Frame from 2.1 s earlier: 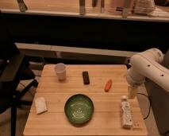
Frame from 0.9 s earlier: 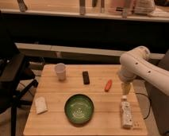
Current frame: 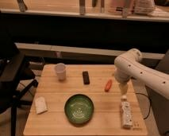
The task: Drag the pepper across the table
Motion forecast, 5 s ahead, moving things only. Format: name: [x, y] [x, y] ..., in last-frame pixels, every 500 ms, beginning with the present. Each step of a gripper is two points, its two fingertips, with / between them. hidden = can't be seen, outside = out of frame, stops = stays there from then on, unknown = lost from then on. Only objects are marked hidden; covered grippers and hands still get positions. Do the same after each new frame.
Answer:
robot's right gripper: [123, 93]/[114, 77] [122, 93]/[112, 77] [121, 92]/[111, 77] [121, 91]/[110, 77] [120, 91]/[109, 78] [119, 91]/[108, 78] [118, 91]/[107, 79] [118, 92]/[106, 81] [117, 93]/[106, 81] [117, 93]/[106, 82] [115, 91]/[108, 84]

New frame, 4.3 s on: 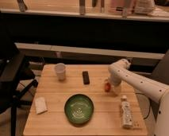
red pepper: [109, 85] [110, 87] [111, 88] [109, 90] [108, 91] [106, 92] [104, 94] [103, 94] [102, 94] [100, 94] [98, 94]
robot's right gripper: [118, 93]/[106, 82] [117, 92]/[107, 83] [113, 89]/[109, 86] [110, 90]/[109, 89] [109, 90]/[109, 89] [108, 91]/[107, 90] [106, 92]/[105, 91] [104, 92]/[103, 92] [102, 92]/[101, 92] [101, 92]/[100, 92] [99, 91]/[98, 91]

